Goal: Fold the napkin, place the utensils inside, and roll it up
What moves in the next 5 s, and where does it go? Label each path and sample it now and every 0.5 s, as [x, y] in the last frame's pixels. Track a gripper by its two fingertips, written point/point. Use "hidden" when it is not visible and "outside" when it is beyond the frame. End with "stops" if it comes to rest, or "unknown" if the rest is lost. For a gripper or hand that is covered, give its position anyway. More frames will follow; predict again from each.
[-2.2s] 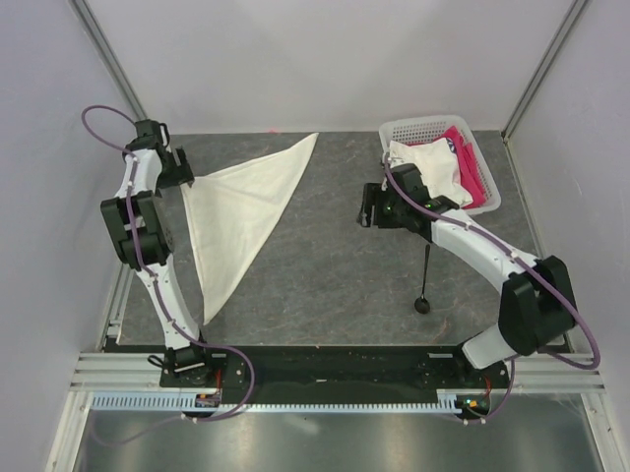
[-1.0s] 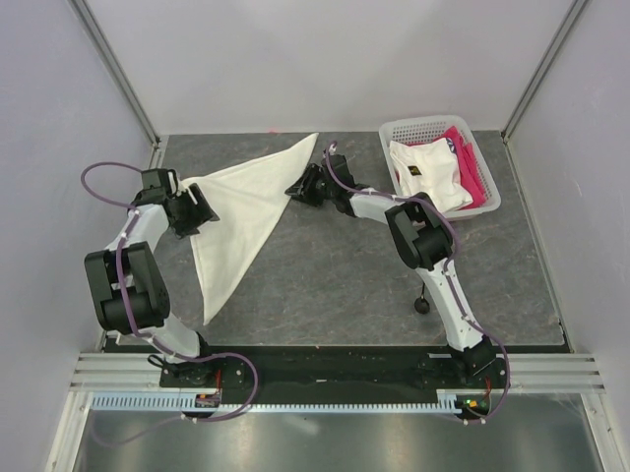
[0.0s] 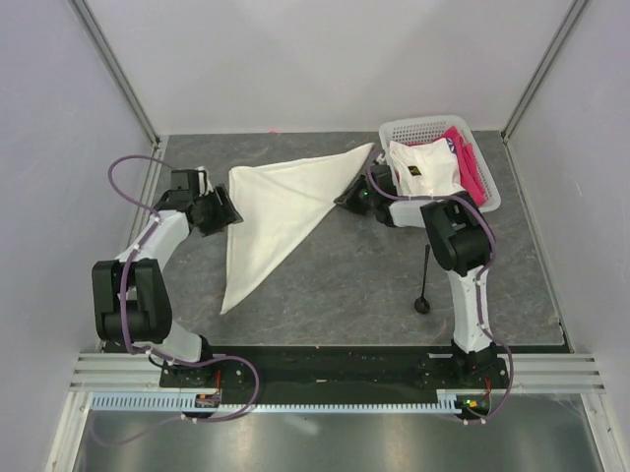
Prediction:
white basket of cloths: [439, 167] [449, 167] [449, 167] [449, 167] [449, 167] [449, 167] [449, 167] [449, 167] [449, 167] [455, 161] [456, 160]
robot's left gripper: [224, 228]/[242, 219] [240, 232]/[251, 228] [238, 235]/[245, 233] [241, 237]/[245, 236] [243, 237]/[245, 236] [245, 236]/[245, 236] [239, 236]/[239, 236] [236, 240]/[236, 240] [233, 245]/[233, 245] stops
robot's right gripper: [337, 201]/[337, 201] [350, 210]/[351, 211] [350, 213]/[352, 214] [350, 213]/[352, 215] [350, 214]/[352, 215] [350, 214]/[352, 215] [350, 214]/[352, 215] [350, 214]/[352, 215] [347, 207]/[355, 213] [352, 191]/[360, 197] [358, 187]/[358, 187]

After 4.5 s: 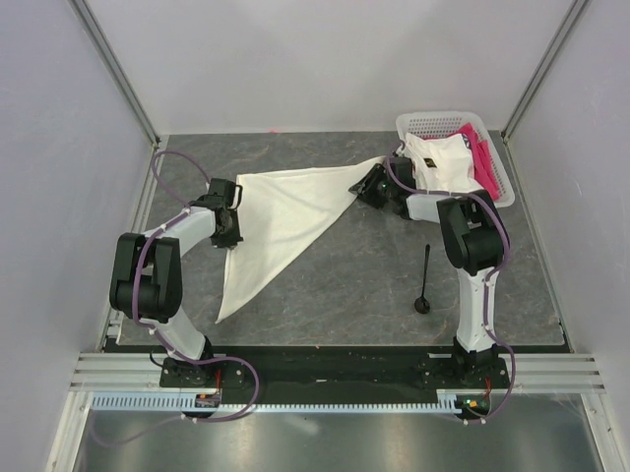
robot's left gripper: [232, 247]/[232, 247] [231, 250]/[231, 250] [228, 251]/[228, 251] [216, 241]/[241, 236] [226, 218]/[253, 213] [229, 211]/[256, 207] [227, 206]/[254, 202] [225, 208]/[253, 204] [226, 209]/[253, 205] [226, 209]/[254, 205] [231, 211]/[258, 208]
robot's right gripper: [352, 190]/[360, 196] [358, 187]/[358, 187] [357, 184]/[357, 184] [352, 178]/[363, 187] [340, 194]/[352, 201] [320, 203]/[331, 208] [350, 219]/[367, 221] [414, 271]/[429, 274] [420, 283]/[431, 285] [421, 288]/[427, 289] [420, 288]/[420, 288]

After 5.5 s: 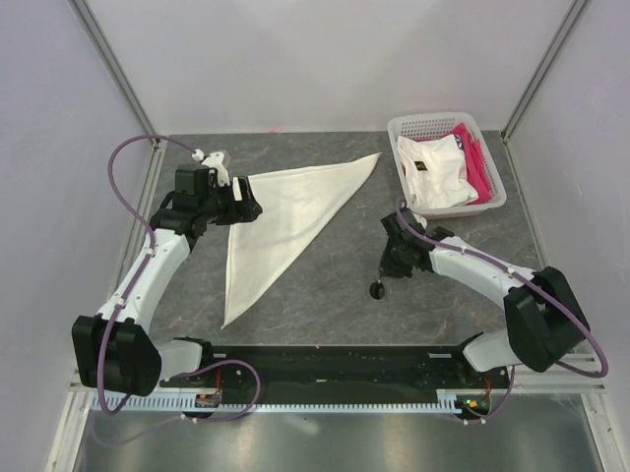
white cloth napkin: [281, 221] [281, 221] [281, 221] [281, 221] [281, 221] [281, 221] [281, 221] [280, 222] [280, 223] [276, 229] [269, 238]
black spoon: [383, 268] [319, 235] [303, 219] [303, 216] [305, 218] [306, 218] [306, 218] [306, 220] [305, 222] [300, 230] [290, 244]
robot's right gripper: [381, 273]/[381, 273] [316, 239]/[316, 239] [299, 222]/[299, 222] [301, 221]/[301, 221] [302, 223]/[302, 223] [295, 218]/[305, 224] [296, 194]/[308, 200] [309, 202]/[321, 207] [311, 203]/[323, 209] [303, 223]/[315, 229] [285, 252]/[299, 258]

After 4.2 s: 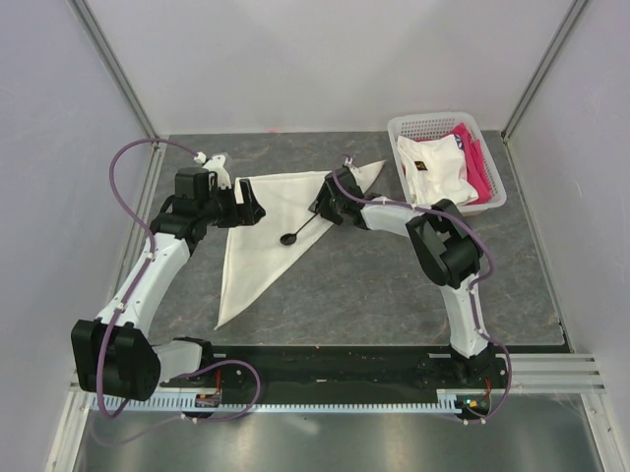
white cloth napkin: [280, 224] [272, 233] [265, 242] [259, 250] stops
black spoon: [305, 223] [295, 237] [284, 250] [276, 262] stops
robot's right gripper: [311, 210]/[323, 215] [290, 238]/[302, 245] [296, 244]/[312, 248] [375, 231]/[383, 234] [371, 230]/[378, 232] [374, 235]/[381, 237] [374, 234]/[383, 236] [383, 228]/[396, 232] [386, 235]/[398, 240] [384, 230]/[391, 234] [387, 233]/[390, 234]

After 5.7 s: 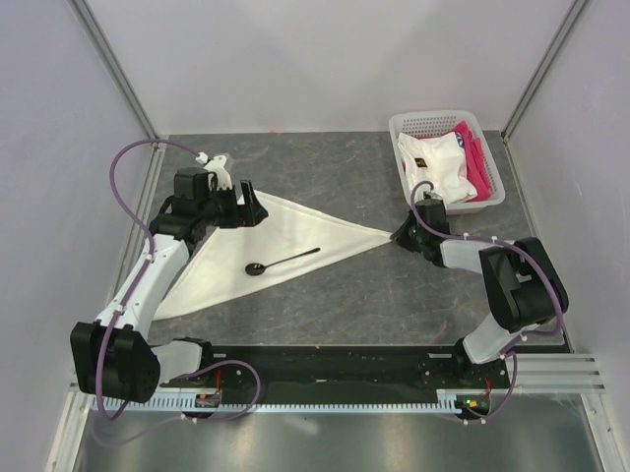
white cloth napkin: [262, 250] [262, 249] [258, 250] [254, 250] [251, 250] stops
robot's right gripper: [393, 237]/[393, 237] [392, 227]/[392, 227] [348, 234]/[348, 234] [294, 247]/[294, 247] [268, 258]/[268, 258] [261, 263]/[261, 263] [256, 266]/[256, 266] [249, 269]/[259, 266] [283, 249]/[295, 245] [315, 230]/[326, 228] [310, 234]/[316, 233]

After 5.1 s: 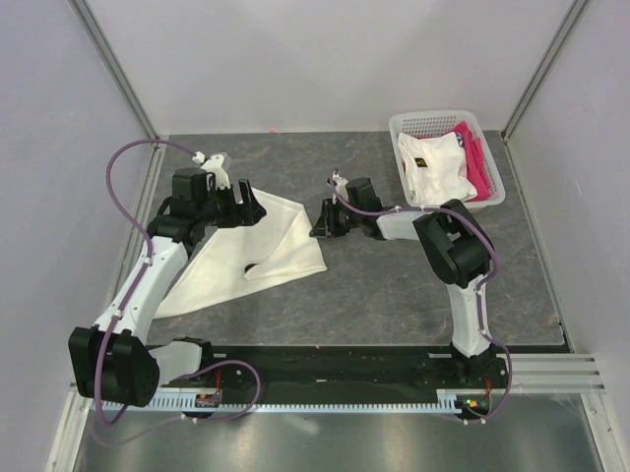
white cloth napkin: [248, 251] [248, 251] [295, 247] [328, 245] stops
black spoon: [278, 263] [278, 263] [319, 262] [348, 262] stops
robot's left gripper: [239, 213]/[264, 211] [239, 213]/[265, 211] [245, 214]/[271, 214] [248, 238]/[273, 233] [220, 276]/[231, 264] [215, 282]/[222, 271] [216, 279]/[222, 268] [218, 277]/[224, 266] [218, 274]/[223, 265] [220, 273]/[223, 268] [222, 273]/[222, 273]
robot's right gripper: [311, 235]/[315, 234] [313, 236]/[313, 236] [356, 235]/[356, 235] [394, 247]/[396, 247] [376, 239]/[391, 242] [373, 239]/[388, 242] [373, 239]/[388, 241] [388, 240]/[405, 244] stops

